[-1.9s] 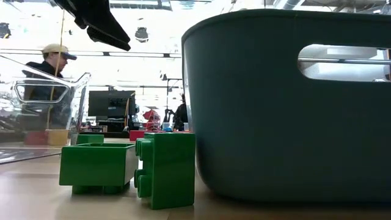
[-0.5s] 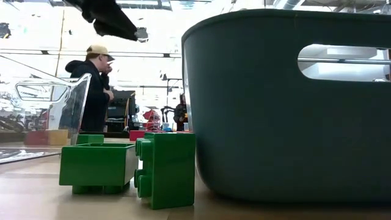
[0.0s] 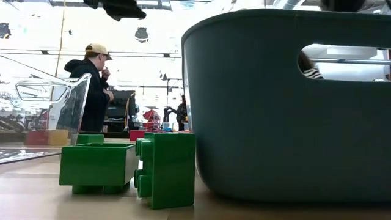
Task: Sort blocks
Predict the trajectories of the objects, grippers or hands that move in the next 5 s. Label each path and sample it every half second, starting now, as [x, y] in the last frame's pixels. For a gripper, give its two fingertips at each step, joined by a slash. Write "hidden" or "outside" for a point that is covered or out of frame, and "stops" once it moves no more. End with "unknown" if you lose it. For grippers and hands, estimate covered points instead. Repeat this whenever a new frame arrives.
robot's left gripper: [146, 16]/[138, 6] [139, 33]/[131, 26] [135, 38]/[128, 31] [138, 34]/[129, 29] [138, 34]/[129, 29] [136, 36]/[127, 31] [131, 32]/[121, 26] [134, 17]/[124, 9] [155, 3]/outside [169, 7]/outside outside
robot's right gripper: [338, 30]/[333, 44] [296, 66]/[306, 72] [330, 96]/[344, 95] [342, 118]/[361, 115] [347, 140]/[366, 136] [351, 155]/[371, 151] [359, 157]/[367, 156] [297, 125]/[304, 125] [206, 44]/[211, 49] outside outside

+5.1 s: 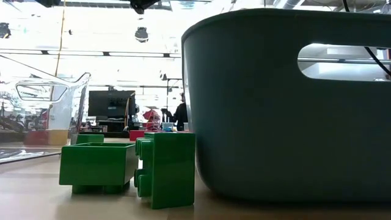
robot's left gripper: outside outside outside outside [17, 0]/outside outside outside [18, 44]/outside [75, 71]/[56, 73] [68, 89]/[51, 93] [63, 112]/[44, 115]
robot's right gripper: outside outside outside outside outside/[208, 13] outside outside outside/[214, 12] [202, 6]/[210, 27] [202, 4]/[209, 25] [201, 2]/[209, 24]

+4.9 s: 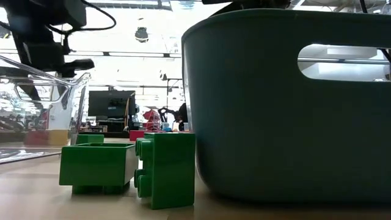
yellow block: [57, 137] [57, 137] [57, 137] [65, 135] [75, 135] [85, 136] [95, 136] [95, 136] [101, 127] [118, 103] [140, 71]
red block: [37, 138] [37, 138] [37, 138] [41, 139] [43, 139] [45, 138] stops
robot's left gripper: [64, 109]/[46, 113] [67, 117]/[44, 120] [61, 130]/[36, 132] [71, 133]/[49, 136] [84, 133]/[66, 138] [83, 137]/[67, 142] [92, 118]/[82, 122] [96, 125]/[98, 128] [92, 143]/[93, 148] [111, 122]/[111, 123] [146, 70]/[142, 75]
robot's right gripper: [201, 3]/[209, 24] outside/[209, 21] outside/[209, 22] [201, 0]/[209, 23] outside/[209, 22] outside/[207, 19] outside/[208, 19] outside/[207, 18] outside/[208, 18] [204, 6]/[211, 26] [196, 35]/[211, 52]

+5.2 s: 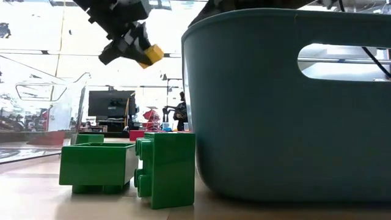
yellow block: [150, 56] [162, 44] [174, 32] [189, 21] [216, 16] [242, 10] [297, 6] [387, 7] hidden hidden hidden
robot's left gripper: [156, 57]/[153, 64] [174, 38]/[173, 47] [183, 29]/[183, 38] [187, 16]/[187, 26] [187, 16]/[187, 25] [179, 11]/[181, 30] [163, 13]/[162, 31] [160, 19]/[159, 36] [160, 19]/[159, 36] [157, 29]/[155, 45] [156, 38]/[154, 49]
robot's right gripper: [188, 31]/[204, 50] [180, 20]/[194, 41] [175, 6]/[189, 27] [176, 15]/[191, 34] [181, 22]/[186, 28] [186, 27]/[191, 32] outside/[289, 2] outside outside outside outside

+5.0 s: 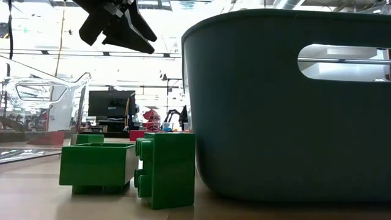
robot's left gripper: [156, 38]/[154, 49] [146, 50]/[142, 61] [143, 52]/[138, 64] [143, 55]/[136, 67] [141, 62]/[132, 75] [141, 62]/[132, 75] [139, 63]/[130, 76] [139, 63]/[129, 77] [137, 68]/[125, 80] [141, 64]/[125, 76] [144, 21]/[120, 5]
robot's right gripper: outside [358, 92]/[372, 91] [381, 120]/outside [377, 130]/outside [385, 154]/outside outside [355, 136]/[364, 136] [248, 53]/[253, 61] [208, 44]/[212, 56] [223, 82]/[232, 96] [240, 30]/[246, 41]

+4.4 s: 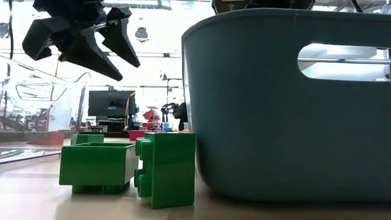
green square block: [99, 167] [99, 167] [99, 167] [99, 167] [99, 167] [101, 164] [109, 133] [77, 52] [11, 2] hidden hidden
robot's left gripper: [140, 65]/[124, 77] [144, 30]/[125, 26] [154, 42]/[133, 23] [130, 90]/[105, 70] [121, 124]/[76, 107] [118, 168]/[71, 196] [103, 160]/[81, 171] [110, 20]/[98, 7] outside outside [38, 62]/[19, 63]
robot's right gripper: [225, 87]/[231, 97] [226, 38]/[233, 52] [269, 28]/[275, 33] outside/[273, 3] outside/[274, 2] outside outside outside outside stops

